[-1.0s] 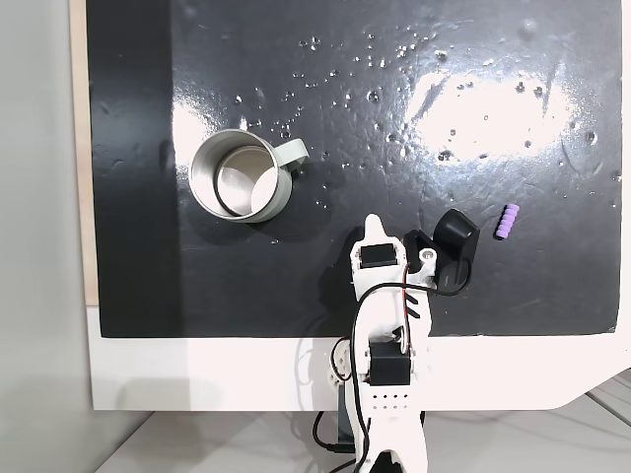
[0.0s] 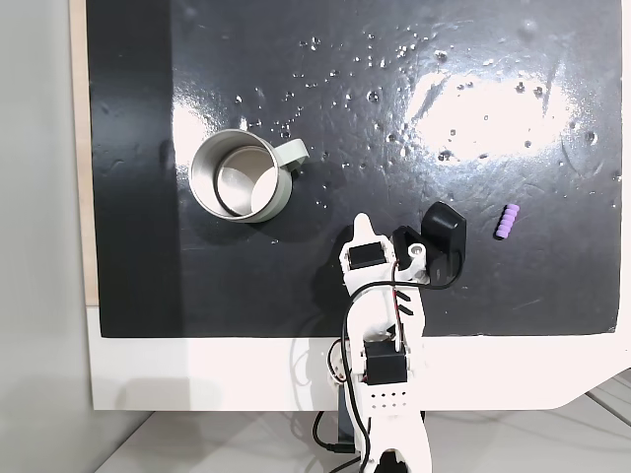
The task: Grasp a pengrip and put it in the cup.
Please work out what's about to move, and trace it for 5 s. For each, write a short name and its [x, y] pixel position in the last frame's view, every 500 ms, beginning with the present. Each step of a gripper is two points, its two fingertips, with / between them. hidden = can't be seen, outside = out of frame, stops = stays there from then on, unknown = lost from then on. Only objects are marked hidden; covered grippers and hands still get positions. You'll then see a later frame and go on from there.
purple pen grip: [507, 221] [507, 221] [507, 221] [507, 221] [507, 221] [507, 221] [507, 221] [507, 221] hidden hidden [490, 207]
gripper: [369, 216]/[369, 216] [379, 210]/[379, 210] [431, 204]/[431, 204] [489, 217]/[489, 217] [485, 225]/[485, 225] [481, 239]/[490, 236] [497, 242]/[532, 236] [499, 235]/[539, 229] [496, 231]/[532, 226] [498, 226]/[513, 224] [490, 211]/[491, 211]

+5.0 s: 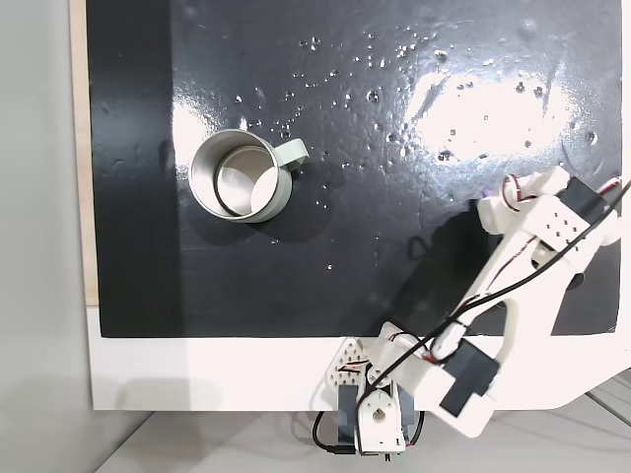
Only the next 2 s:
purple pen grip: [490, 207] [400, 179] hidden hidden hidden
gripper: [490, 211]/[491, 211] [413, 172]/[414, 170] [306, 166]/[306, 165] [246, 158]/[246, 156] [229, 155]/[229, 154]

